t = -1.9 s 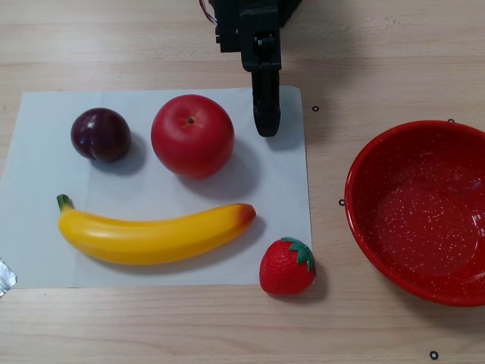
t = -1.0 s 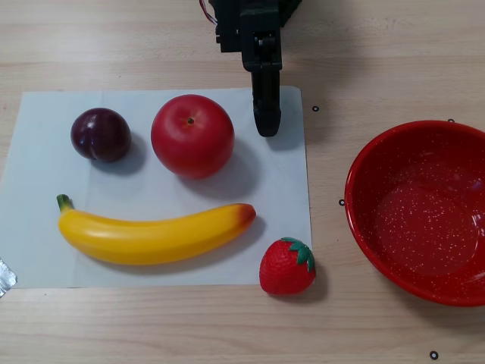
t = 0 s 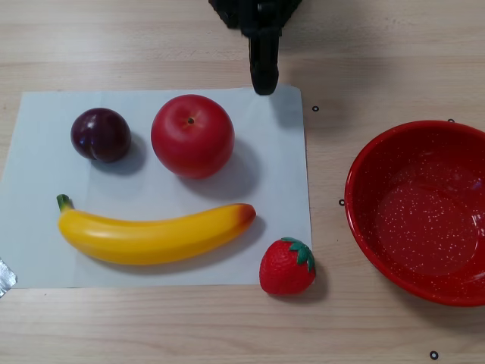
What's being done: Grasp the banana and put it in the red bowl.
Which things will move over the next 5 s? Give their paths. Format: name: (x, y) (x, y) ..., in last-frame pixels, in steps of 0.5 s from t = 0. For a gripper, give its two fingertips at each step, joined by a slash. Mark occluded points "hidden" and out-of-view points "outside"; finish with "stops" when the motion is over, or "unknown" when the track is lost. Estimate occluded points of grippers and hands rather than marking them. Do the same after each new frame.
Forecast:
black robot gripper: (264, 88)/(264, 93) (249, 60)/(248, 64) (201, 68)/(199, 73) (146, 96)/(142, 102) (120, 145)/(114, 153) (127, 179)/(115, 200) (150, 181)/(126, 251) (154, 190)/(132, 279) (156, 202)/(137, 291) (162, 209)/(150, 297) (166, 213)/(156, 294)

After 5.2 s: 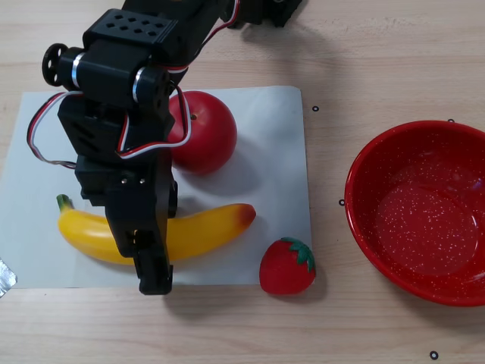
yellow banana: (154, 238) (156, 230) (159, 222) (155, 217) (144, 210) (179, 157) (283, 137) (397, 137) (433, 162) (453, 197) (449, 198)
black robot gripper: (166, 215)/(156, 292) (168, 212)/(154, 277) (169, 208)/(151, 266) (165, 202)/(141, 259) (155, 195)/(123, 252) (185, 141)/(160, 199) (285, 120)/(296, 175) (395, 116)/(439, 164) (445, 133)/(483, 168) (421, 155)/(475, 193) (407, 128)/(443, 152)

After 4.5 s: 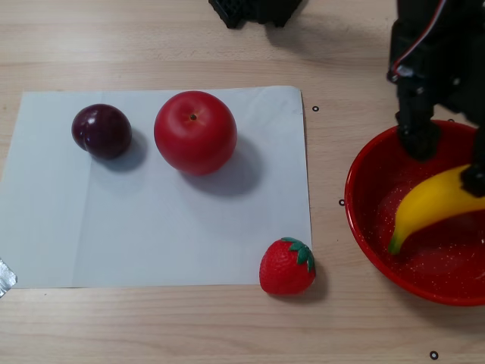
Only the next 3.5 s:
yellow banana: (453, 197) (449, 198) (444, 199) stops
black robot gripper: (421, 155)/(475, 193) (407, 128)/(443, 152) (394, 100)/(410, 111) (316, 66)/(321, 71) (274, 93)/(276, 98) (266, 134)/(267, 140) (270, 149)/(271, 155) (269, 133)/(270, 138)

